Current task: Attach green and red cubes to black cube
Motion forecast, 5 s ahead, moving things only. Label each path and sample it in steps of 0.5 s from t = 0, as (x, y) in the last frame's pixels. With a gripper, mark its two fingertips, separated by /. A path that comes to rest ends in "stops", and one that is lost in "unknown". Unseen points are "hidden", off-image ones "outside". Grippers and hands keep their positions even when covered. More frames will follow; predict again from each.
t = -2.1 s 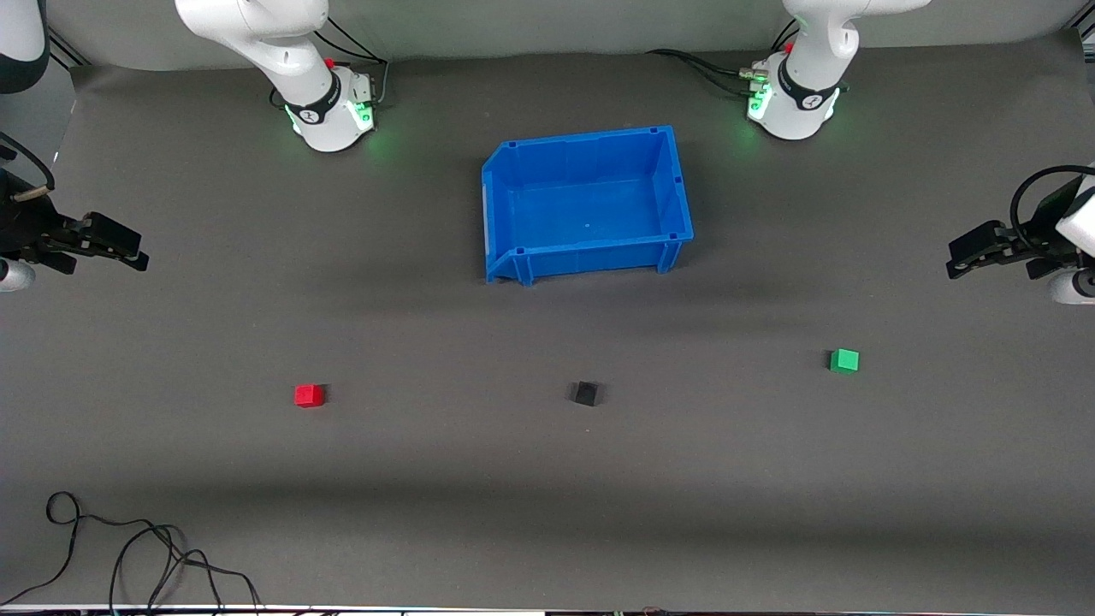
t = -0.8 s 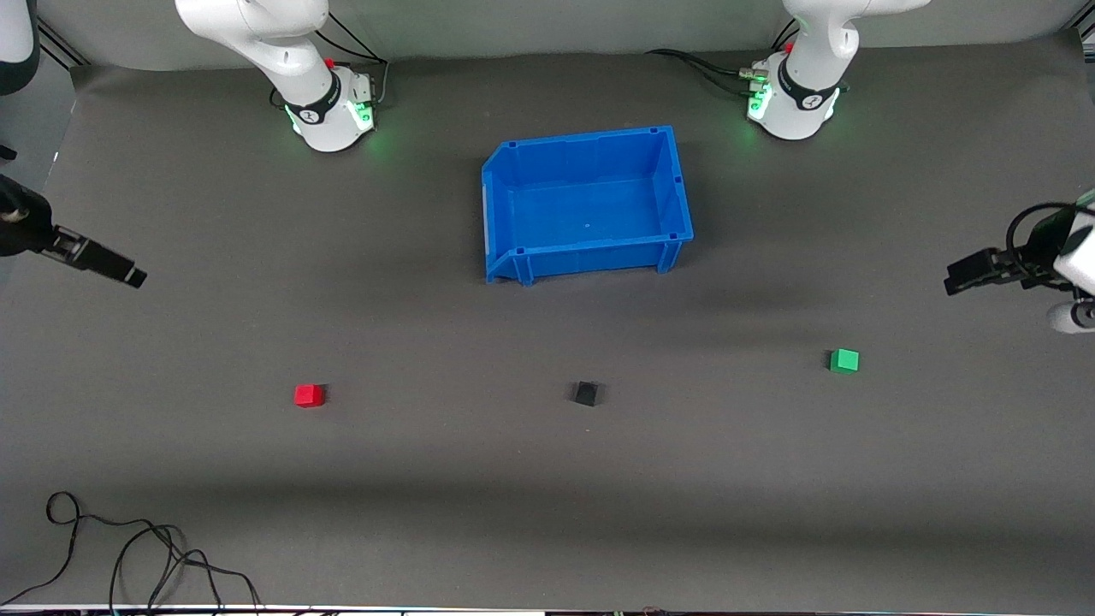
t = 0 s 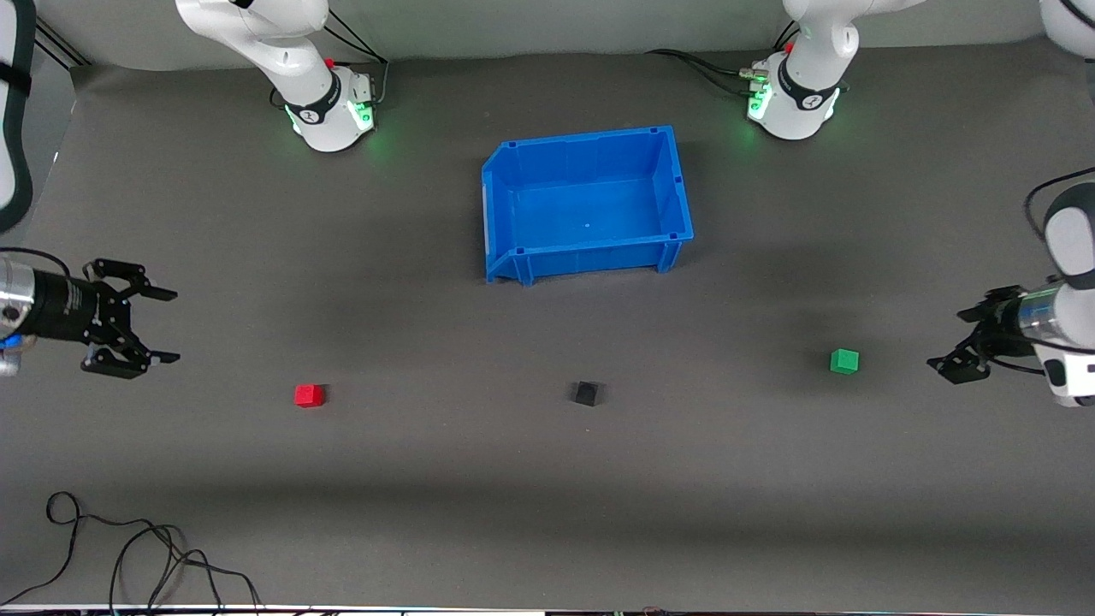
red cube: (310, 395) (310, 395) (310, 395) (310, 395) (310, 395) (323, 395) (366, 395) (409, 395) (455, 393) (502, 391) (546, 388)
green cube: (843, 361) (843, 361) (843, 361) (843, 362) (843, 364) (825, 367) (766, 374) (706, 381) (668, 386) (639, 389) (612, 392)
robot's left gripper: (934, 364)/(961, 319) (884, 378)/(893, 332) (860, 387)/(863, 345) (841, 385)/(845, 347) (846, 384)/(850, 352) (848, 382)/(850, 365) (821, 407)/(821, 387) (724, 402)/(724, 383) (643, 394)/(645, 377) (632, 410)/(634, 393) (618, 403)/(620, 386)
robot's right gripper: (175, 300)/(177, 357) (225, 340)/(219, 392) (275, 357)/(270, 404) (302, 370)/(297, 414) (304, 373)/(300, 416) (308, 389)/(307, 408) (314, 398)/(313, 417) (390, 391)/(391, 411) (488, 386)/(486, 407) (542, 378)/(539, 397) (550, 381)/(546, 399)

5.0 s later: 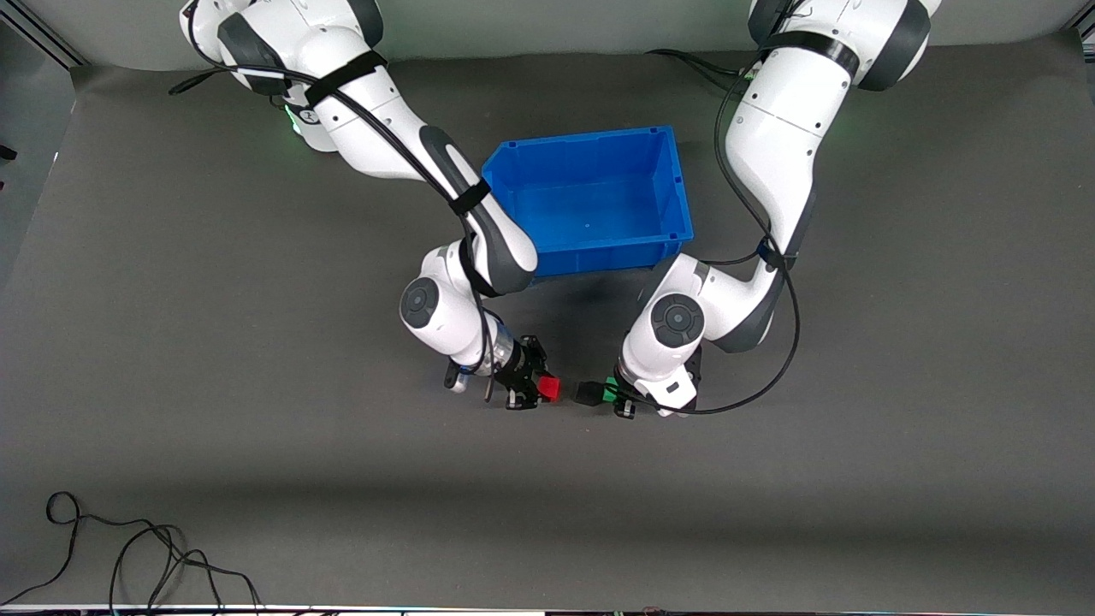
robot's left gripper: (618, 403)/(620, 386) (615, 405)/(618, 388) (610, 406)/(612, 389) (608, 406)/(610, 389) (610, 421)/(616, 380) (697, 438)/(711, 391) (827, 418)/(862, 380) (913, 349)/(972, 337) (962, 322)/(1034, 318) (953, 321)/(1023, 318) (948, 324)/(1019, 322)
robot's right gripper: (549, 381)/(545, 400) (560, 379)/(557, 397) (565, 380)/(561, 398) (566, 379)/(562, 400) (569, 375)/(561, 420) (512, 376)/(520, 423) (368, 388)/(404, 423) (265, 375)/(319, 391) (186, 338)/(247, 344) (108, 315)/(172, 318) (92, 295)/(154, 297)

